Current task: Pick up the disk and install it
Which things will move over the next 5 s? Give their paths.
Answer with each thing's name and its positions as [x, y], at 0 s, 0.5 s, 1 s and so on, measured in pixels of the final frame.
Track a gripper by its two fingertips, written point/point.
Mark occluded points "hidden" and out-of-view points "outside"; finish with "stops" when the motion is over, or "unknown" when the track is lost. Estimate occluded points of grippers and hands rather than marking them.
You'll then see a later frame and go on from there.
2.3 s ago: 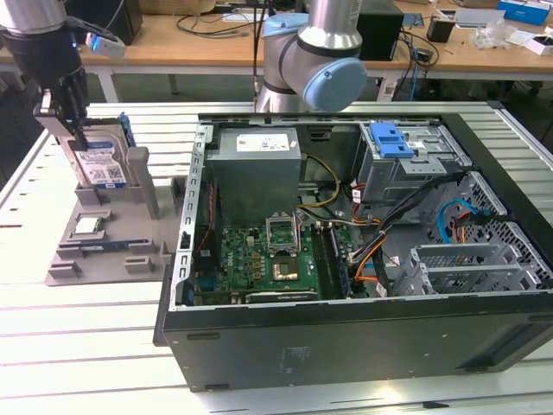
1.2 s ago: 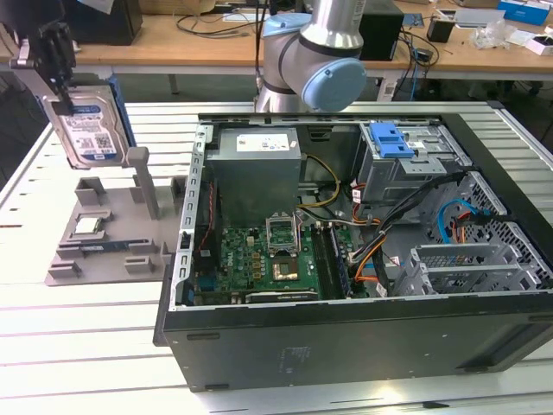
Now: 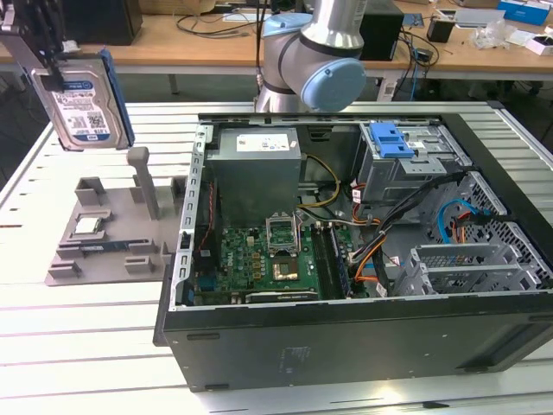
hard disk in blue caddy: [83, 102] [79, 94] [76, 87] [72, 78] [69, 70] [66, 62] [63, 54] [59, 42] [55, 33] [53, 27] [54, 25]
black two-finger gripper: [54, 90]/[58, 80] [50, 82]/[54, 73] [46, 74]/[50, 65] [42, 64]/[47, 55] [38, 55]/[43, 46] [34, 45]/[39, 36] [30, 35]/[35, 26] [24, 21]/[29, 12] [20, 11]/[25, 4] [16, 3]/[22, 0] outside

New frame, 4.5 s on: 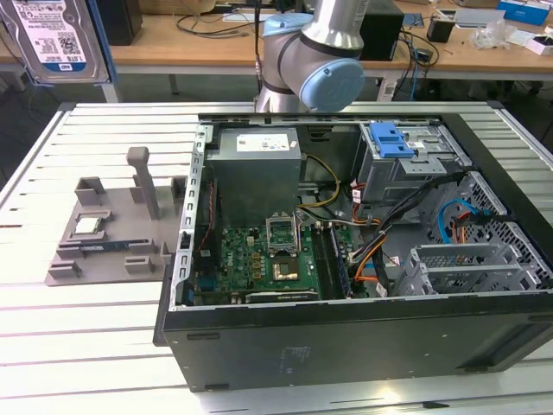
hard disk in blue caddy: [53, 27] [54, 25] [62, 24] [79, 24] [95, 26] [110, 29] [124, 31] [139, 34] [149, 36] [157, 39] [164, 41]
black two-finger gripper: [16, 3]/[22, 0] outside outside outside outside outside outside [117, 7]/[120, 0] [121, 8]/[125, 0] [129, 10]/[133, 2] [137, 12]/[141, 3]

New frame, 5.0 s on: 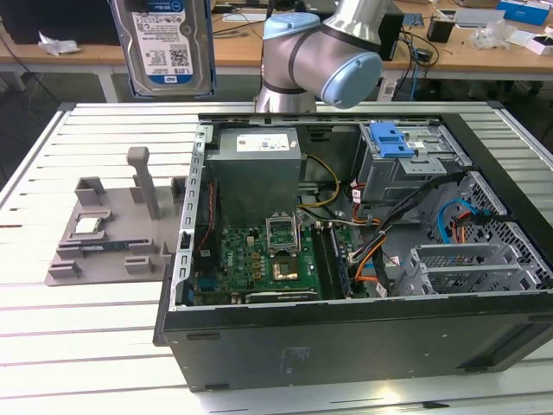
hard disk in blue caddy: [164, 41] [171, 44] [177, 46] [183, 48] [190, 49] [196, 51] [202, 54] [207, 55] [216, 58] [225, 62] [233, 64]
black two-finger gripper: [137, 12]/[141, 3] [144, 14]/[147, 6] [150, 16]/[154, 7] [157, 17]/[160, 9] [165, 20]/[167, 11] [172, 22]/[174, 13] [179, 24]/[181, 16] [184, 26]/[187, 17] [193, 29]/[195, 20] [202, 33]/[204, 23] [211, 35]/[213, 26]

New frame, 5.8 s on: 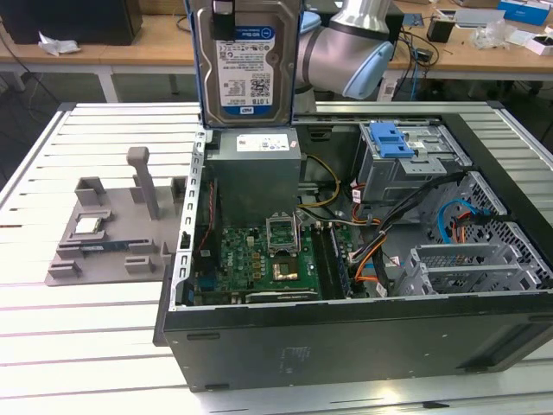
hard disk in blue caddy: [245, 67] [253, 70] [260, 72] [266, 74] [274, 77] [281, 79] [289, 82] [296, 85] [304, 87] [313, 91] [321, 97]
black two-finger gripper: [225, 40]/[226, 30] [231, 42]/[233, 32] [238, 45]/[239, 34] [245, 47]/[245, 36] [252, 49]/[253, 39] [260, 52]/[261, 41] [269, 55]/[269, 44] [276, 58]/[276, 47] [285, 61]/[284, 50] [293, 65]/[293, 54] [301, 71]/[300, 59]

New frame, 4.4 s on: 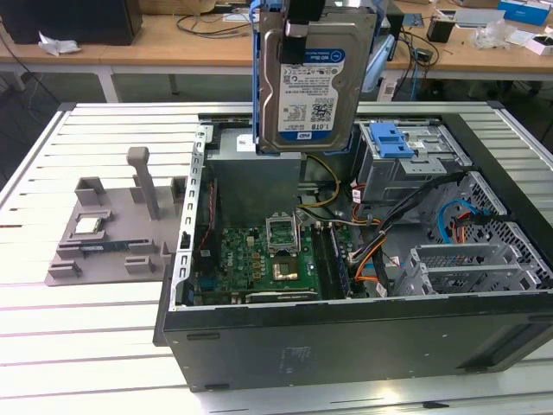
hard disk in blue caddy: [311, 90] [319, 96] [328, 102] [337, 107] [346, 113] [355, 118] [363, 122] [371, 126] [379, 131] [387, 135] [395, 139]
black two-finger gripper: [292, 64]/[291, 53] [299, 70]/[298, 58] [309, 76]/[308, 64] [317, 82]/[315, 70] [326, 88]/[324, 75] [334, 93]/[332, 80] [342, 97]/[340, 84] [351, 102]/[348, 88] [359, 107]/[356, 93] [368, 112]/[364, 97] [377, 117]/[373, 102]

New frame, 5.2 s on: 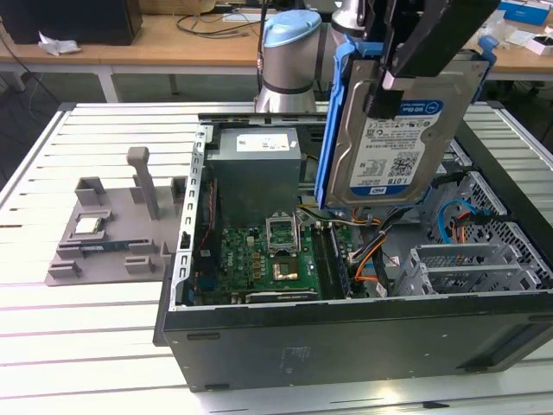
hard disk in blue caddy: [398, 141] [409, 147] [420, 153] [430, 159] [448, 161] [470, 161] [493, 161] [515, 160] [530, 162] [532, 166] [534, 170]
black two-finger gripper: [380, 118]/[376, 104] [391, 125]/[386, 110] [402, 131]/[397, 116] [413, 138]/[407, 122] [434, 140]/[427, 125] [462, 140]/[454, 125] [490, 141]/[481, 125] [518, 141]/[508, 125] [536, 143]/[525, 127] [537, 148]/[527, 132] [539, 153]/[529, 136]

